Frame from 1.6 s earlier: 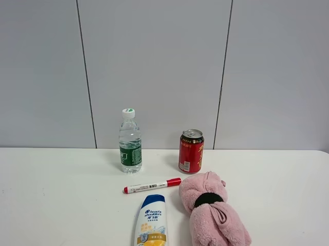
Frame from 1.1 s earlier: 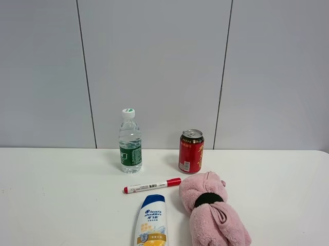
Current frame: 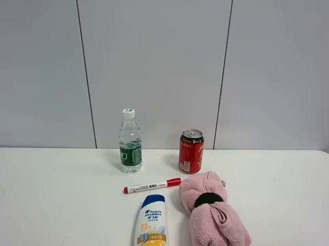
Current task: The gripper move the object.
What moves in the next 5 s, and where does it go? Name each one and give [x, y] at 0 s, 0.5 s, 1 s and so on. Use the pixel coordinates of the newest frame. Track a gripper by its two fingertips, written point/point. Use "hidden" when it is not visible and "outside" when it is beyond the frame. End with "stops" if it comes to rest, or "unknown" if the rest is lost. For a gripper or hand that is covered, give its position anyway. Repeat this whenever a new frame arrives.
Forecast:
black two-finger gripper: outside outside outside [248, 80]/[294, 102] [201, 139]/[260, 147] [216, 178]/[281, 177] [207, 192]/[264, 188] [197, 205]/[247, 198] [187, 216]/[235, 209] [197, 216]/[227, 210] [200, 218]/[227, 212]

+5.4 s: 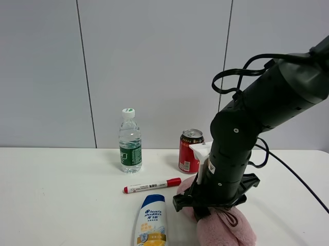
pink rolled towel with black band: [216, 215] [186, 167] [112, 119] [103, 161] [94, 203] [99, 213] [97, 212] [98, 216] stops
black two-finger gripper: [203, 220]/[227, 213] [170, 166]/[198, 160] [100, 114]/[128, 113] [91, 155]/[119, 154] [81, 197]/[109, 196] [84, 206]/[112, 202] [83, 205]/[112, 203] [76, 217]/[122, 215] [72, 185]/[120, 181] [136, 151]/[184, 146] [199, 118]/[247, 111]

